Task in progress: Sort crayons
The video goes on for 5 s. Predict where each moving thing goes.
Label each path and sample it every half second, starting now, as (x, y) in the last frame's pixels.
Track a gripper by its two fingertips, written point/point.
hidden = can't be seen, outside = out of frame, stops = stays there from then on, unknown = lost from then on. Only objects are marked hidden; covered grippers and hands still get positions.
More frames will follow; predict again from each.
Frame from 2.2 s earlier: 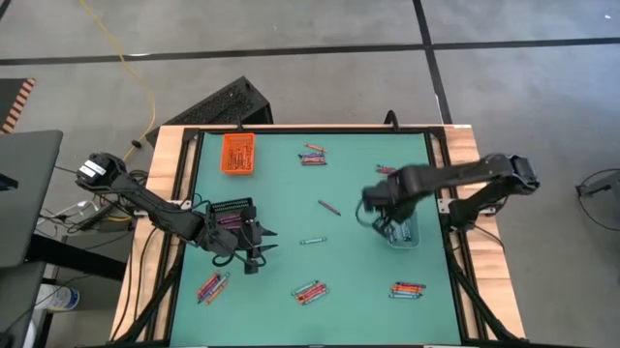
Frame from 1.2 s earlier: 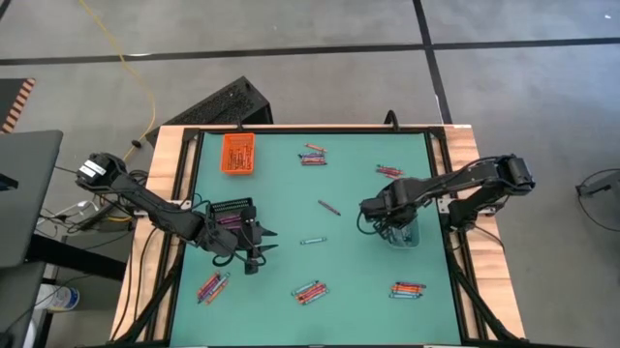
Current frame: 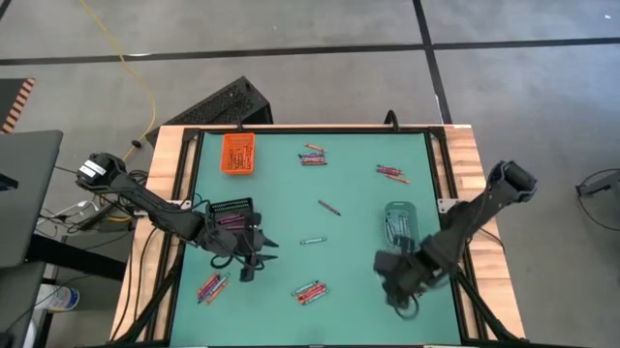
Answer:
robot's right gripper: (388, 280)/(388, 275) (399, 294)/(399, 289) (399, 290)/(399, 285) (399, 287)/(399, 282) (398, 287)/(398, 282) (388, 286)/(388, 281) (389, 289)/(388, 284) (389, 291)/(389, 286) (390, 289)/(390, 285) (387, 285)/(387, 285) (352, 269)/(352, 269)

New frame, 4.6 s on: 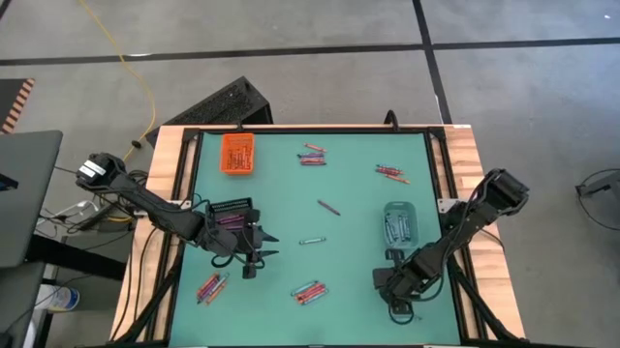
orange crayon: hidden hidden hidden (297, 238) (295, 229) (294, 226) (284, 216) (258, 166) hidden hidden hidden
robot's left gripper: (279, 242)/(279, 251) (279, 242)/(279, 251) (290, 246)/(289, 255) (297, 238)/(298, 248) (301, 227)/(302, 237) (301, 226)/(301, 226) (295, 224)/(295, 224) (245, 172)/(245, 172) (235, 161)/(236, 162) stops
robot's right gripper: (385, 284)/(385, 284) (342, 261)/(342, 260) (300, 247)/(300, 246) (296, 239)/(296, 239) (295, 229)/(295, 229) (295, 228)/(294, 225) (311, 235)/(310, 225) (319, 237)/(318, 228) stops

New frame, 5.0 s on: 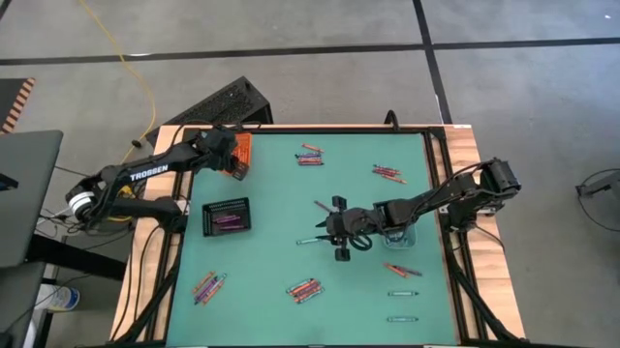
purple crayon: (325, 208) (325, 208) (325, 208) (325, 208) (325, 208) (325, 214) (311, 233) (300, 250) stops
robot's left gripper: (233, 159)/(237, 161) (240, 159)/(243, 163) (262, 191)/(263, 195) (262, 204)/(263, 208) (261, 206)/(263, 210) (263, 209)/(264, 214) (275, 224)/(275, 229) (298, 250)/(297, 256) (299, 247)/(298, 253) (296, 251)/(295, 257) (297, 251)/(297, 252)
robot's right gripper: (317, 237)/(317, 228) (319, 223)/(321, 215) (323, 208)/(326, 202) (322, 206)/(326, 200) (329, 211)/(332, 207) (329, 215)/(329, 215) (305, 238)/(305, 238) (302, 250)/(302, 250) stops

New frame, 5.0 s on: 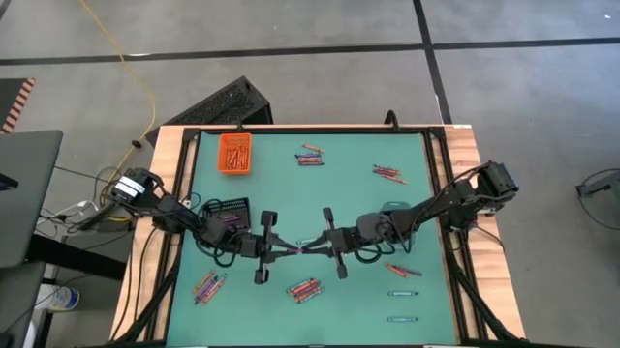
purple crayon: (299, 251) (276, 222) hidden hidden hidden (228, 219) stops
teal crayon: (310, 241) (310, 241) (310, 241) (310, 241) (310, 241) (310, 241) (310, 241) (310, 241) (315, 234) (320, 225) hidden
robot's left gripper: (297, 251)/(297, 252) (281, 223)/(281, 224) (236, 209)/(236, 210) (226, 219)/(226, 220) (226, 217)/(227, 221) (255, 213)/(256, 218) (285, 247)/(285, 253) stops
robot's right gripper: (303, 251)/(302, 249) (309, 249)/(307, 237) (308, 247)/(306, 235) (308, 247)/(307, 236) (308, 247)/(307, 236) (313, 249)/(312, 238) (313, 249)/(313, 240) (312, 244)/(312, 236) (315, 238)/(315, 238) (321, 229)/(321, 228) (376, 217)/(376, 217)

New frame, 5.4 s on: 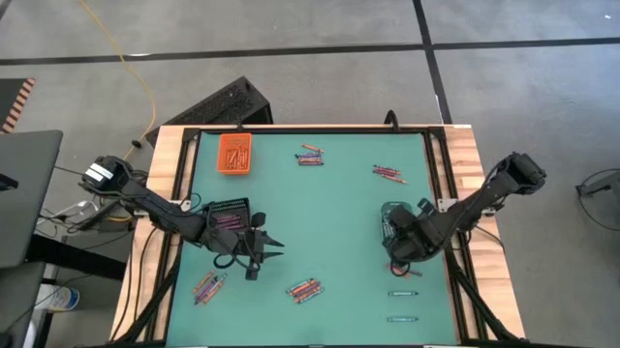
teal crayon: (299, 285) (299, 285) (299, 285) (299, 285) (299, 285) (299, 285) (299, 285) (296, 282) (289, 275) (285, 270) (284, 266)
orange crayon: (303, 288) (303, 288) (303, 288) (303, 288) (303, 288) (303, 288) (303, 288) (303, 287) (303, 287) (306, 280) (312, 271)
teal crayon: (311, 296) (311, 296) (311, 296) (311, 296) (311, 296) (311, 296) (311, 296) (312, 299) (314, 309) (317, 314) (319, 313)
robot's right gripper: (399, 218)/(399, 218) (398, 221)/(400, 219) (393, 227)/(395, 224) (325, 271)/(324, 267) (305, 293)/(303, 290) (317, 298)/(315, 295) (313, 288)/(311, 284) (313, 285)/(311, 281) (315, 281)/(313, 277) (316, 278)/(316, 277) (321, 266)/(321, 266)

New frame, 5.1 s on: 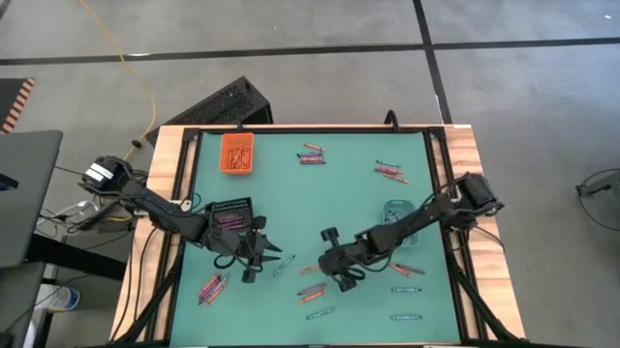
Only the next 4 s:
orange crayon: (313, 269) (307, 259) (300, 250) (296, 243) (296, 239) (295, 237) (294, 237) (296, 236) (303, 233)
robot's left gripper: (282, 252)/(281, 258) (283, 252)/(282, 257) (290, 245)/(290, 251) (292, 238)/(291, 245) (290, 236)/(290, 243) (290, 232)/(290, 239) (289, 239)/(289, 239) (289, 238)/(289, 241) (292, 230)/(292, 235)
robot's right gripper: (321, 264)/(321, 264) (318, 264)/(318, 264) (308, 245)/(308, 245) (302, 241)/(302, 241) (301, 236)/(301, 236) (301, 236)/(301, 236) (301, 237)/(301, 236) stops

